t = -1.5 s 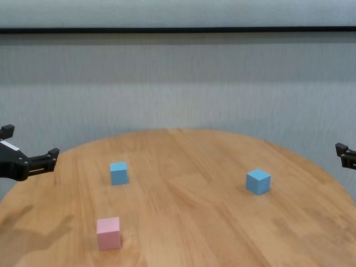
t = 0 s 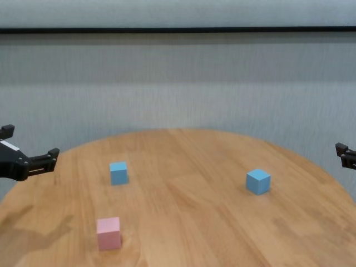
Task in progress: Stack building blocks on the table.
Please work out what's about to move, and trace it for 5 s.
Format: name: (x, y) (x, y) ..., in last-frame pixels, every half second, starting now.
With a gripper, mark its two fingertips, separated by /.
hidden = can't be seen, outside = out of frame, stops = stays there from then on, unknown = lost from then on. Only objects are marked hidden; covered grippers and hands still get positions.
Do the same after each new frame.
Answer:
robot's left gripper: (11, 125)/(53, 147) (11, 125)/(53, 147) (14, 128)/(55, 151) (24, 133)/(60, 157) (54, 144)/(85, 169) (77, 162)/(107, 190) (88, 182)/(118, 210) (95, 191)/(125, 218) (94, 194)/(124, 220) (98, 199)/(128, 225) (101, 207)/(131, 233)

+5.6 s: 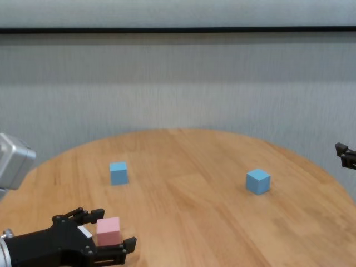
pink cube: (109, 234) (111, 234) (113, 235) (117, 224) (129, 181) (149, 181) (170, 181) (182, 187) (191, 193) (195, 197) (194, 200)
robot's left gripper: (104, 210)/(133, 236) (106, 211)/(133, 235) (111, 214)/(130, 232) (114, 197)/(129, 211) (130, 162)/(146, 175) (154, 155)/(170, 168) (169, 161)/(185, 174) (182, 169)/(198, 182) (190, 175)/(206, 188) (190, 180)/(205, 193) (188, 182)/(204, 196)

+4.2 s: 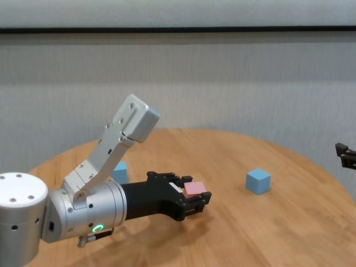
pink cube: (195, 196) (194, 198) (193, 201) stops
robot's left gripper: (191, 177)/(206, 191) (189, 180)/(205, 194) (187, 182)/(204, 197) (176, 169)/(201, 188) (138, 144)/(168, 164) (107, 144)/(138, 165) stops
robot's right gripper: (336, 148)/outside (336, 148)/outside (336, 148)/outside (336, 148)/outside (336, 148)/outside (336, 148)/outside (339, 141)/outside (332, 122)/outside (307, 118)/(341, 114) (279, 137)/(311, 126) (261, 142)/(291, 128)

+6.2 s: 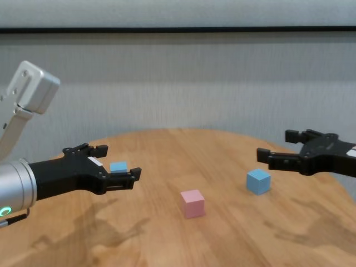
robot's right gripper: (253, 155)/(279, 140) (245, 163)/(271, 146) (249, 165)/(276, 147) (247, 167)/(274, 150) (244, 173)/(272, 155) (244, 177)/(271, 159) (244, 180)/(271, 162) (242, 183)/(270, 165) (240, 183)/(268, 165) (238, 185)/(266, 168) (239, 187)/(267, 169)

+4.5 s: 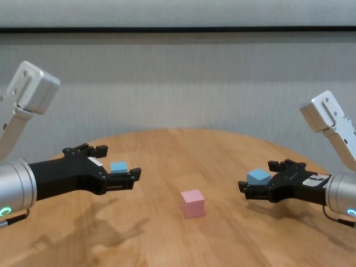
blue cube: (258, 182) (258, 182) (258, 182) (258, 182) (259, 181) (261, 179) (260, 162) (227, 149) (203, 166) (199, 171) (191, 176)
robot's right gripper: (238, 185)/(266, 168) (239, 187)/(267, 169) (241, 189)/(268, 172) (243, 190)/(269, 175) (248, 187)/(266, 177) (253, 182)/(264, 175) (246, 164)/(257, 159) (219, 157)/(230, 150) (197, 170)/(207, 163) (189, 178)/(199, 171) (184, 182)/(195, 174)

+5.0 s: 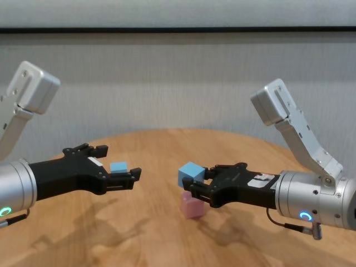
blue cube: (191, 176) (192, 178) (193, 180) (194, 183) (195, 187) (194, 188) (191, 187) (190, 187) (192, 186) stops
robot's right gripper: (184, 182)/(195, 174) (186, 184)/(196, 176) (185, 187)/(196, 179) (185, 191)/(196, 183) (186, 193)/(196, 185) (185, 193)/(195, 185) (182, 192)/(193, 184) (181, 193)/(191, 185) (183, 191)/(194, 183) (182, 185)/(199, 174) (191, 165)/(217, 150)

